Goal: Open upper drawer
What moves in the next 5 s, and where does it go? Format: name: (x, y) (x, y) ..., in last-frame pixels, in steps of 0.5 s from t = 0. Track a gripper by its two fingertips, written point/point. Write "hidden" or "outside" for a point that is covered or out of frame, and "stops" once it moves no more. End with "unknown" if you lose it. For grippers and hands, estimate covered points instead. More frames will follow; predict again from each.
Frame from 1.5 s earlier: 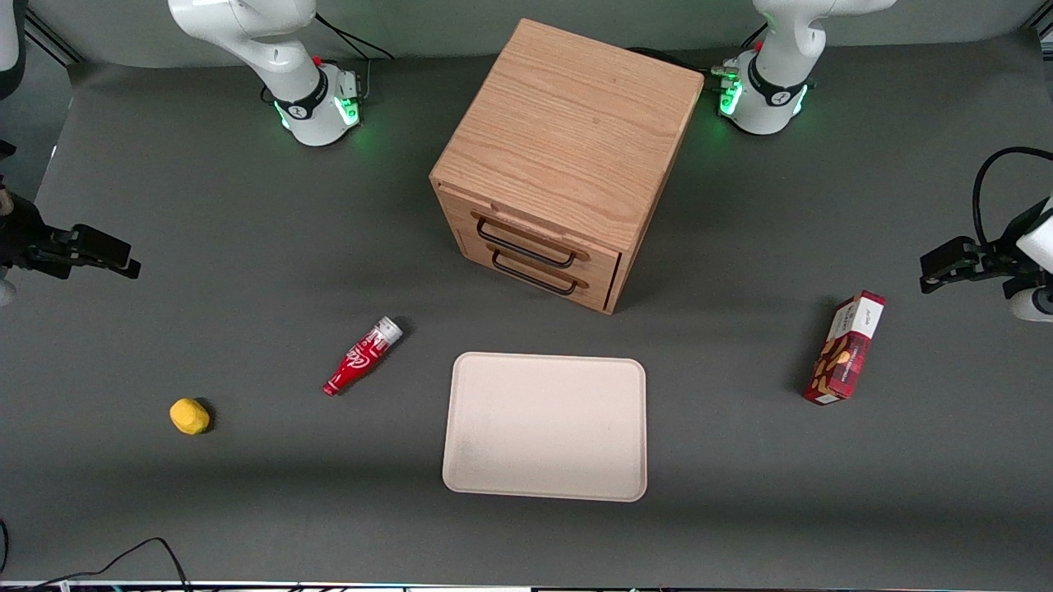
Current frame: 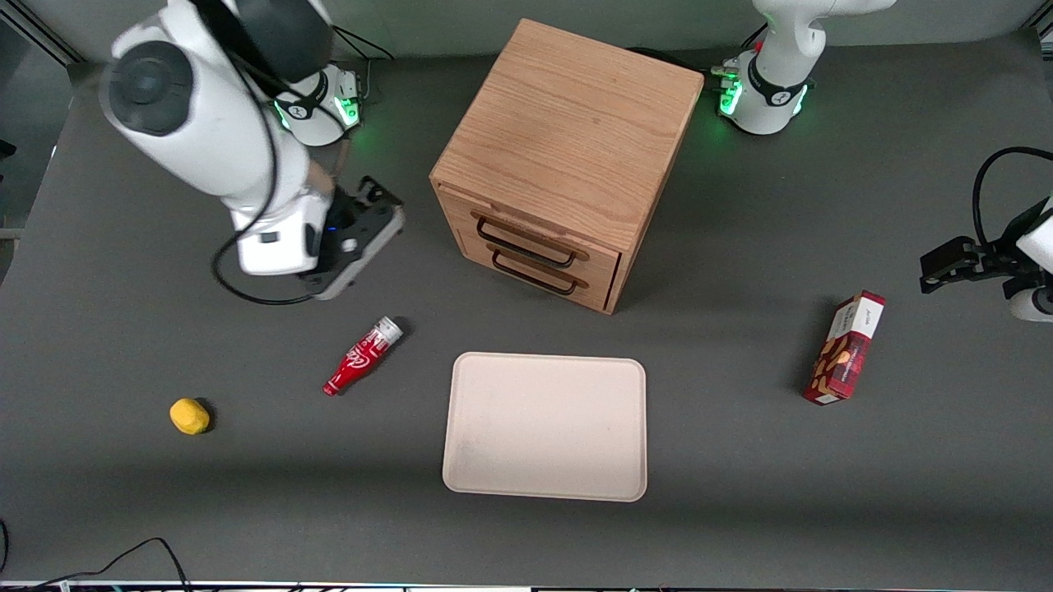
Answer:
upper wooden drawer with black handle: (555, 181) (555, 181) (555, 181) (553, 184) (550, 189) (548, 194) (538, 215) (527, 237) (517, 258) (511, 271) (505, 284)
left gripper: (400, 214)/(377, 187) (482, 214)/(455, 194) (528, 230)/(503, 218) (533, 241)/(513, 235) (529, 250)/(516, 248) (525, 258)/(518, 261) (512, 283)/(505, 287) (499, 310)/(492, 314) (486, 333)/(479, 337) (480, 340)/(466, 338) (474, 346)/(454, 339)

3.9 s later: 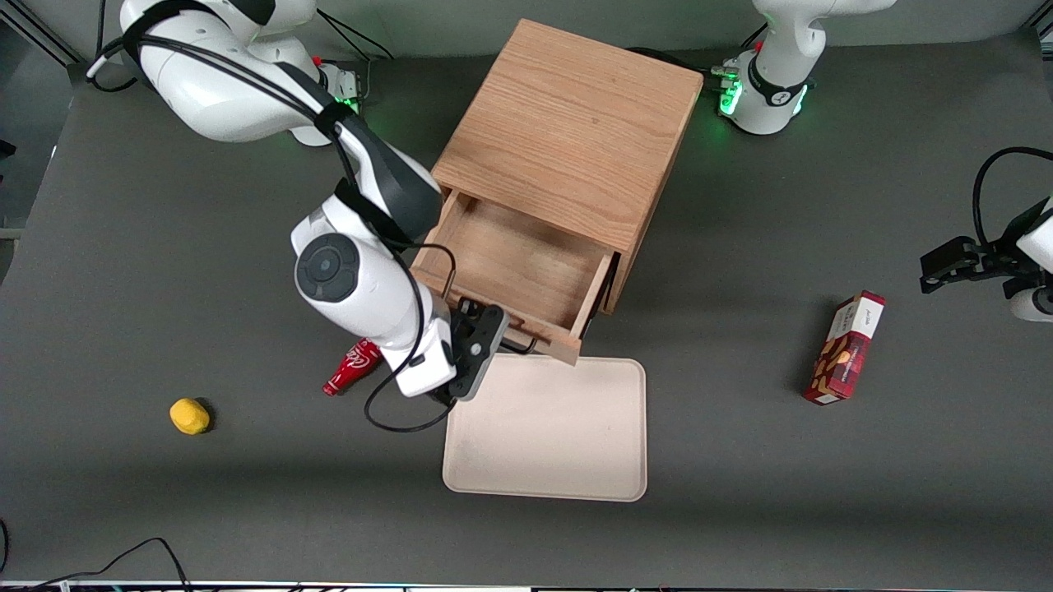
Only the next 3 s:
upper wooden drawer with black handle: (518, 257) (512, 269) (506, 282) (500, 294) stops
left gripper: (487, 332)/(480, 337) (481, 339)/(468, 338) (475, 346)/(456, 339) (465, 351)/(441, 339) (382, 340)/(380, 312) (255, 306)/(249, 279) (127, 272)/(118, 246)

